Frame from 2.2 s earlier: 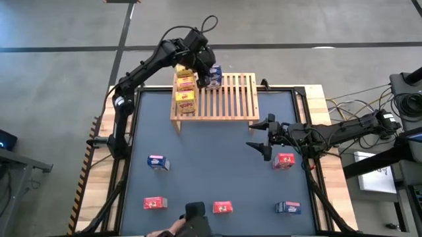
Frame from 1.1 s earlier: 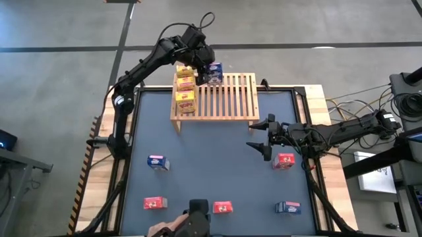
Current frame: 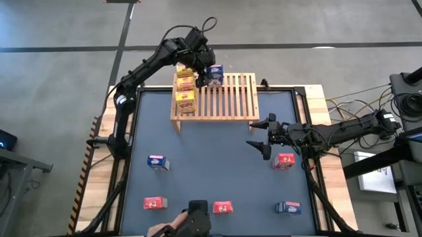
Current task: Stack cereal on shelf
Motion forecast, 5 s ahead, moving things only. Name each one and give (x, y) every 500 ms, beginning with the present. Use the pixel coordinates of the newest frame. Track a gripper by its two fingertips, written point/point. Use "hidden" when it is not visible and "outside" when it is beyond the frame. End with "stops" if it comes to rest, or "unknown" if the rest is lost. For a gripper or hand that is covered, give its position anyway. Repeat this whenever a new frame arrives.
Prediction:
robot's left gripper: (211, 69)/(212, 78) (207, 65)/(207, 74) (203, 67)/(203, 77) (188, 90)/(187, 99) (177, 105)/(177, 113) (176, 125)/(175, 132) (176, 128)/(174, 135) (183, 128)/(182, 135) (186, 130)/(185, 137) stops
robot's right gripper: (246, 141)/(249, 126) (246, 141)/(249, 126) (246, 141)/(250, 126) (246, 141)/(250, 127) (247, 145)/(249, 130) (253, 161)/(249, 145) (254, 158)/(249, 145) (256, 166)/(250, 153) (260, 177)/(254, 161) (259, 186)/(256, 167) (279, 208)/(279, 188)

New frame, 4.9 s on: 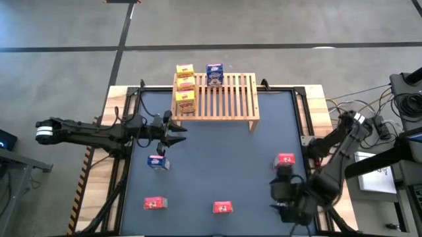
robot's left gripper: (187, 131)/(186, 137) (188, 133)/(186, 139) (188, 136)/(186, 143) (187, 138)/(186, 145) stops
robot's right gripper: (273, 207)/(271, 187) (287, 220)/(289, 201) (288, 220)/(291, 202) (287, 218)/(290, 200) (289, 216)/(291, 202) (289, 213)/(290, 202) (287, 210)/(289, 200) (286, 213)/(287, 202) (286, 216)/(289, 200) (287, 219)/(290, 202) (290, 218)/(293, 201)

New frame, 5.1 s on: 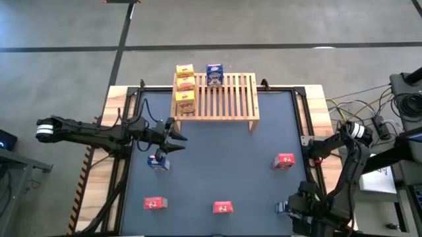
blue cereal box: (288, 207) (288, 207) (287, 206) (276, 201) (251, 167) (232, 110) (222, 94) (219, 94) (217, 91) stops
robot's left gripper: (187, 141)/(186, 147) (187, 141)/(186, 147) (187, 140)/(186, 147) (188, 140)/(186, 146) (191, 140)/(190, 146) (190, 135)/(189, 141) (190, 132)/(189, 139) stops
robot's right gripper: (291, 218)/(294, 200) (294, 217)/(297, 203) (296, 215)/(297, 206) (283, 210)/(283, 201) (257, 173)/(258, 164) (238, 105)/(240, 97) (227, 99)/(229, 91) (226, 98)/(226, 90) (222, 93)/(222, 85) (222, 95)/(223, 84) (230, 92)/(231, 80)

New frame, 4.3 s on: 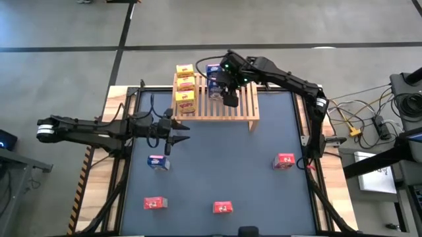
blue cereal box: (158, 163) (158, 163) (158, 163) (158, 163) (158, 163) (158, 163) (159, 163) (163, 162) (171, 158) (179, 153) (191, 148)
robot's left gripper: (190, 130)/(190, 136) (190, 130)/(190, 137) (190, 129)/(190, 136) (177, 131)/(177, 138) (166, 149)/(165, 160) (154, 155)/(155, 166) (151, 156)/(151, 165) (154, 159)/(154, 165) (162, 148)/(162, 155) (171, 136)/(170, 145) (171, 135)/(171, 144)
robot's right gripper: (221, 95)/(222, 85) (224, 93)/(225, 81) (240, 102)/(239, 90) (245, 122)/(244, 111) (250, 137)/(248, 126) (246, 138)/(244, 126) (242, 137)/(241, 125) (242, 137)/(241, 126) (243, 146)/(242, 134) stops

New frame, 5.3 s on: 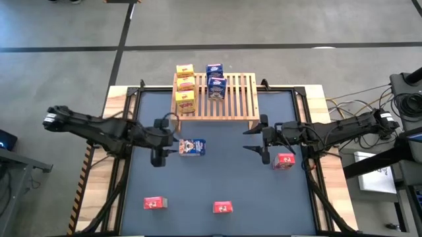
blue cereal box: (192, 147) (192, 147) (192, 147) (192, 148) (193, 146) (194, 144) (196, 132) (196, 127) (203, 127) (205, 128) (206, 128)
robot's left gripper: (178, 142)/(178, 150) (189, 141)/(189, 156) (190, 138)/(190, 154) (189, 142)/(190, 157) (190, 145)/(190, 156) (191, 139)/(193, 151) (189, 127)/(197, 138) (189, 122)/(200, 131) (194, 123)/(205, 131) (198, 125)/(209, 133) (198, 125)/(209, 133)
robot's right gripper: (243, 146)/(242, 134) (243, 146)/(242, 134) (243, 147)/(242, 135) (243, 147)/(243, 135) (243, 147)/(243, 135) (242, 138)/(244, 127) (239, 137)/(242, 125) (227, 139)/(232, 128) (224, 139)/(228, 128) (215, 141)/(221, 127) (214, 138)/(221, 124)

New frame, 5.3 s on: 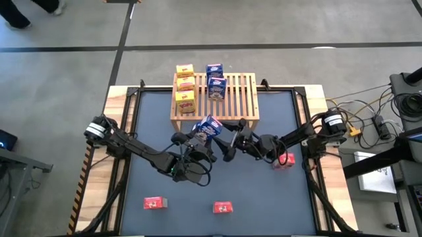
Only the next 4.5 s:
blue cereal box: (207, 129) (208, 129) (209, 129) (210, 128) (211, 125) (214, 124) (221, 122) (226, 114) (223, 110) (215, 109)
robot's left gripper: (200, 126)/(210, 134) (200, 126)/(211, 134) (200, 126)/(211, 134) (201, 126)/(213, 136) (199, 126)/(213, 138) (196, 127)/(210, 139) (188, 133)/(198, 148) (188, 143)/(191, 161) (181, 142)/(183, 159) (183, 143)/(185, 161)
robot's right gripper: (213, 136)/(219, 122) (213, 135)/(217, 124) (214, 134)/(217, 126) (214, 133)/(217, 126) (215, 132)/(218, 124) (216, 129)/(220, 121) (227, 129)/(229, 119) (233, 118)/(233, 109) (230, 111)/(230, 103) (221, 110)/(220, 102)

